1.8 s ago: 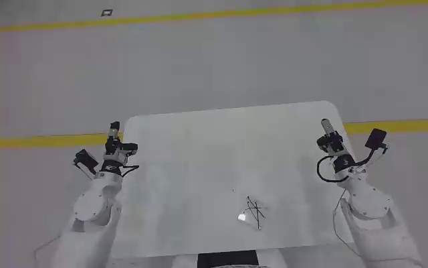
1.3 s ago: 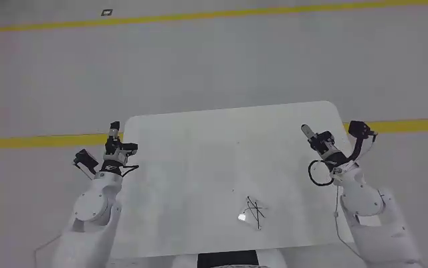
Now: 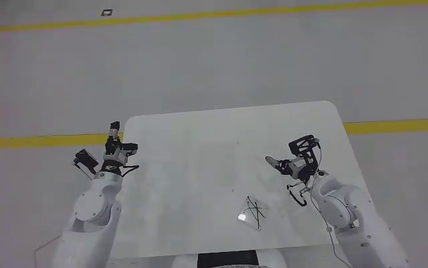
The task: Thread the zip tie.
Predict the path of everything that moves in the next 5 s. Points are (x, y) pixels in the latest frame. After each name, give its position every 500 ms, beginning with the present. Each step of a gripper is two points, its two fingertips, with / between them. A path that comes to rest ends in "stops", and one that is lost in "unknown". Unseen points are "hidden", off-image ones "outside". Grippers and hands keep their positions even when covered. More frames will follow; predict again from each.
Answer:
robot's left gripper: (131, 145)/(115, 123) (131, 145)/(115, 123) (144, 148)/(135, 126) (157, 160)/(156, 141) stops
robot's right gripper: (265, 159)/(297, 145) (265, 159)/(297, 145) (266, 159)/(298, 144) (264, 173)/(294, 151) (264, 173)/(294, 151) (259, 181)/(287, 155) (255, 190)/(281, 161) (256, 215)/(276, 181) (250, 223)/(270, 191) (249, 228)/(269, 196) (245, 231)/(267, 198)

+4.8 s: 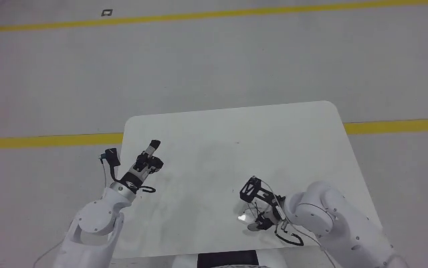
robot's right gripper: (248, 230)/(269, 198) (242, 233)/(265, 200) (241, 235)/(264, 202) (239, 234)/(261, 201) (243, 232)/(263, 201) (253, 215)/(253, 215) (251, 215)/(251, 214) (250, 214)/(253, 210) (251, 213)/(255, 208) (253, 210)/(253, 210) (252, 211)/(252, 211)

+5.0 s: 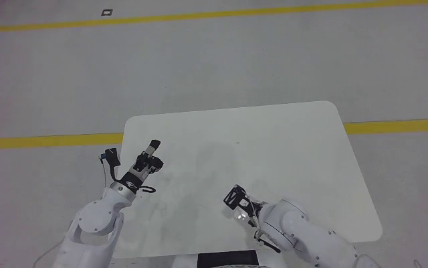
black zip tie: (251, 214) (249, 212) (247, 205) (244, 197) (241, 182) (238, 168) (235, 159) (234, 158) (232, 158) (228, 157) (230, 153)
robot's left gripper: (157, 160)/(156, 141) (157, 160)/(156, 141) (157, 160)/(156, 141) (157, 160)/(156, 141) (157, 160)/(156, 141) (157, 160)/(156, 141) (157, 160)/(156, 141) (157, 160)/(156, 141) (180, 162)/(186, 149) (188, 160)/(197, 151) (207, 163)/(209, 153)
robot's right gripper: (252, 211)/(252, 211) (246, 208)/(246, 207) (246, 204)/(246, 204) (243, 195)/(243, 195) (238, 189)/(238, 189) (237, 155)/(237, 155) (237, 155)/(237, 155) (237, 155)/(237, 155) (235, 155)/(235, 155) (229, 155)/(229, 155) (231, 150)/(231, 150)

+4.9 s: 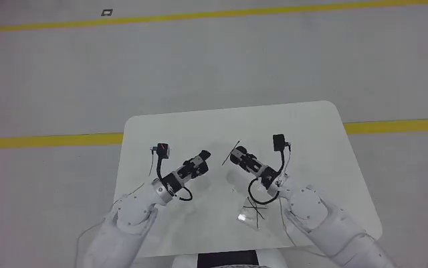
black zip tie: (230, 153) (227, 153) (224, 153) (224, 153) (228, 151) (227, 151) (227, 151) (226, 151) (220, 152) (213, 166) (206, 179)
robot's left gripper: (203, 162)/(206, 153) (209, 163)/(211, 152) (217, 162)/(218, 151) (217, 159)/(218, 150) (216, 160)/(219, 152) (222, 158)/(224, 153) (223, 156)/(224, 153) (223, 154)/(223, 154) (217, 155)/(217, 155) (209, 166)/(209, 166) (202, 180)/(202, 179)
robot's right gripper: (232, 150)/(232, 150) (229, 150)/(229, 150) (225, 150)/(225, 150) (225, 150)/(225, 151) (230, 147)/(230, 147) (230, 148)/(230, 148) (229, 149)/(229, 149) (228, 148)/(228, 148) (230, 142)/(235, 152) (232, 145)/(237, 159) (234, 149)/(232, 166)

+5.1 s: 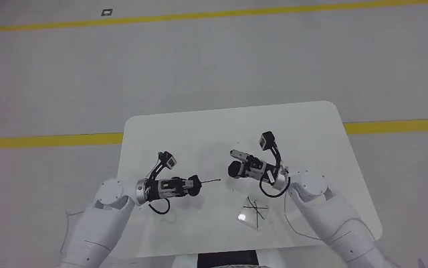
robot's left gripper: (201, 184)/(201, 184) (200, 181)/(200, 181) (202, 186)/(202, 186) (202, 186)/(202, 186) (202, 186)/(202, 186) (202, 186)/(202, 186) (202, 186)/(202, 186) (202, 186)/(202, 186) (202, 191)/(199, 181) (200, 193)/(195, 178) (208, 199)/(204, 190)
robot's right gripper: (232, 151)/(229, 169) (228, 159)/(224, 179) (227, 162)/(222, 182) (222, 171)/(219, 182) (221, 175)/(218, 184) (218, 180)/(217, 184) (219, 180)/(219, 181) (219, 179)/(219, 180) (223, 175)/(223, 175) (223, 174)/(223, 175) (219, 177)/(219, 178)

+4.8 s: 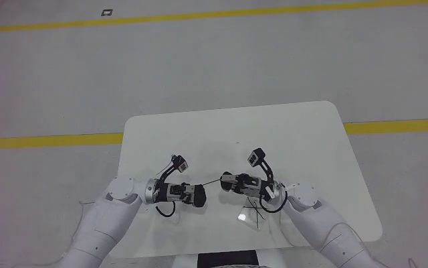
robot's left gripper: (205, 199)/(201, 188) (209, 195)/(206, 185) (211, 193)/(207, 183) (212, 188)/(211, 181) (213, 185)/(213, 182) stops
robot's right gripper: (220, 177)/(220, 178) (217, 179)/(217, 179) (215, 180)/(215, 180) (215, 182)/(215, 182) (215, 183)/(215, 183) (214, 182)/(214, 182) (215, 182)/(215, 182) (216, 183)/(216, 183) (215, 184)/(215, 184) stops

